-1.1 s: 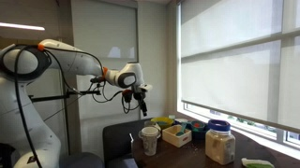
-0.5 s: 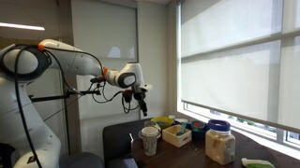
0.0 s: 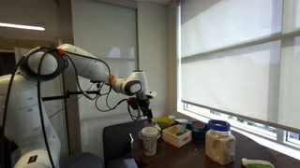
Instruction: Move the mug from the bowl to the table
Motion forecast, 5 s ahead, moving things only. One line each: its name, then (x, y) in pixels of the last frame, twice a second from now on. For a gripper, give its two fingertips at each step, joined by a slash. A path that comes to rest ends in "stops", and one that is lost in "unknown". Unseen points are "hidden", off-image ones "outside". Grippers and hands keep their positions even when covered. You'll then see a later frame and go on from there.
cream mug: (152, 129) (152, 129) (150, 129) (156, 120) (162, 111) (164, 113) (167, 113) (174, 130) (180, 146) (184, 153) (185, 153)
gripper: (150, 122)/(145, 116) (150, 125)/(146, 121) (146, 125)/(146, 125) (149, 117)/(149, 117) (159, 105)/(159, 105) (161, 107)/(161, 107) (165, 107)/(164, 107) (175, 126)/(175, 125) (182, 143)/(183, 143) (186, 142)/(186, 141) (185, 142)/(185, 140)

